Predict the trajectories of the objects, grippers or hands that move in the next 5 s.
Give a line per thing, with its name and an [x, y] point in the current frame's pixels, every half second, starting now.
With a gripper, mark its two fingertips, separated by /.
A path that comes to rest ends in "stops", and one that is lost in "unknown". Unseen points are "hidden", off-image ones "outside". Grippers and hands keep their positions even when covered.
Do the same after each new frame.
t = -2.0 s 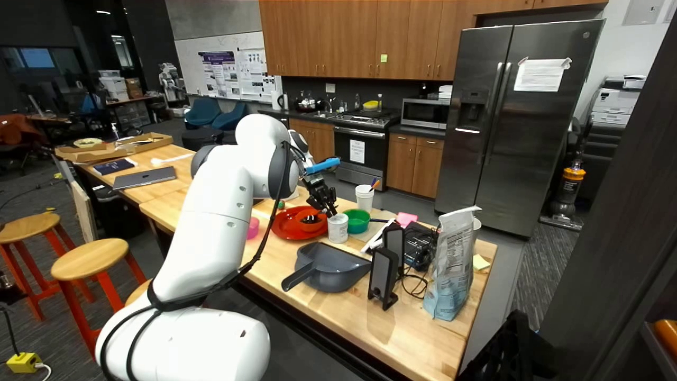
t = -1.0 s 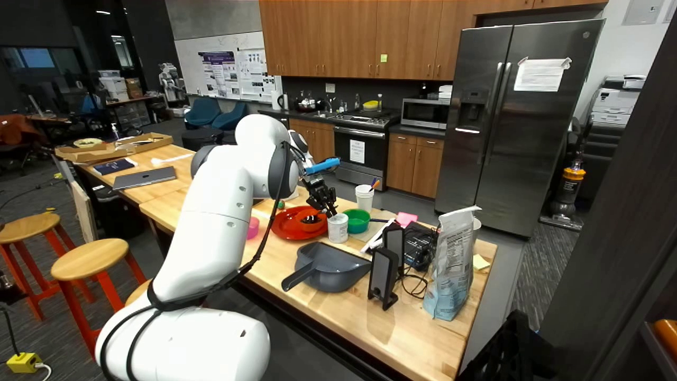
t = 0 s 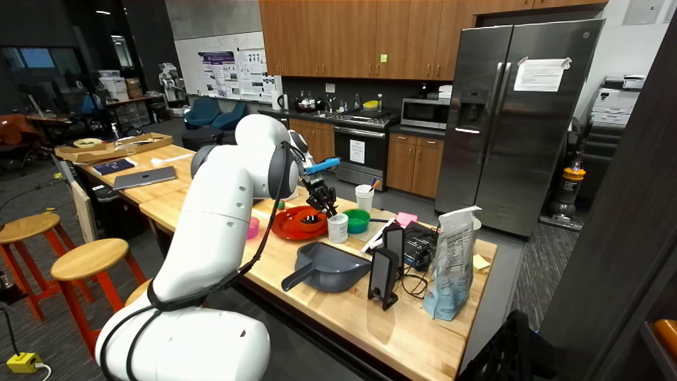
metal measuring spoon: [315, 218] [316, 214] [317, 209] [318, 203] [321, 197] [323, 197] [324, 196] [325, 194] [323, 193] [319, 194] [314, 195]
gripper: [335, 214]/[331, 216] [335, 214]/[331, 216] [334, 209]/[330, 211] [338, 199]/[334, 201] [341, 192]/[337, 195] [344, 191]/[341, 195] [343, 185]/[340, 189] [344, 176]/[342, 181] [340, 177]/[339, 182] [335, 186]/[333, 191] [331, 195]/[326, 199]

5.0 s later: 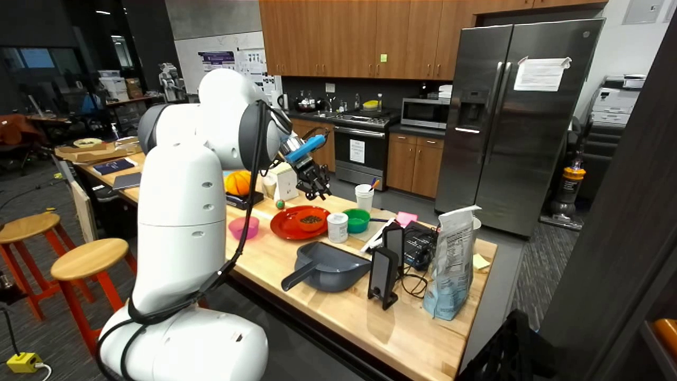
metal measuring spoon: [314, 195] [327, 189] [339, 183] [345, 188] [350, 195] [355, 203] [355, 209] [354, 215] [354, 220] stops
gripper: [331, 195]/[326, 199] [337, 187]/[331, 190] [349, 186]/[344, 189] [357, 188]/[351, 191] [360, 196]/[354, 199] [362, 207]/[356, 209] [361, 220]/[355, 222] [360, 226]/[354, 228] [361, 229]/[355, 231] stops

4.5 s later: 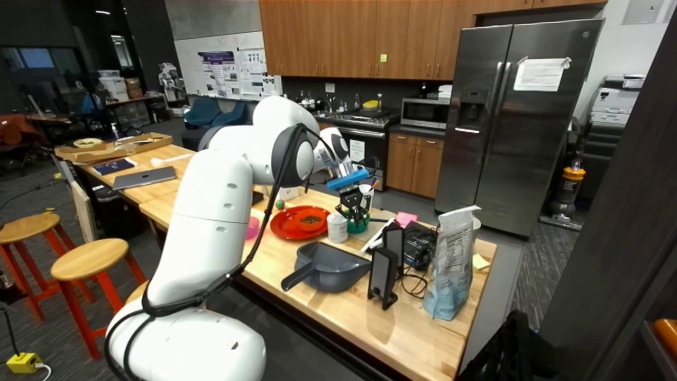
gripper: [365, 225]/[359, 227] [365, 228]/[359, 230] [364, 230]/[359, 232] [364, 229]/[358, 232] [364, 229]/[358, 231] [364, 229]/[358, 231] [364, 229]/[358, 231] [366, 228]/[355, 232] [369, 223]/[348, 231] [368, 219]/[346, 228] [366, 207]/[345, 217]

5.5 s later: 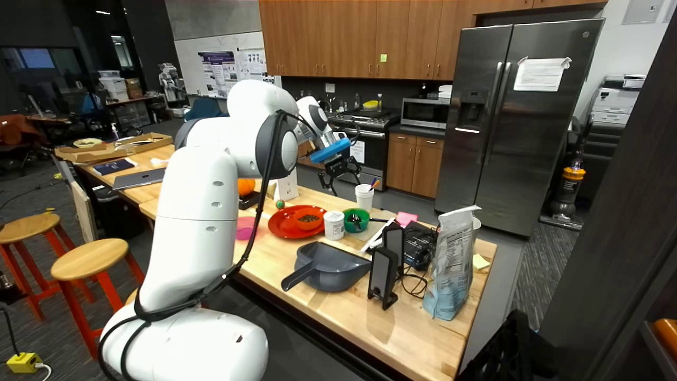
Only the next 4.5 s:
gripper: [359, 185]/[338, 196] [352, 167]/[331, 178] [339, 160]/[318, 173] [321, 168]/[299, 182] [302, 190]/[278, 204] [295, 212]/[268, 221] [295, 226]/[267, 230] stops

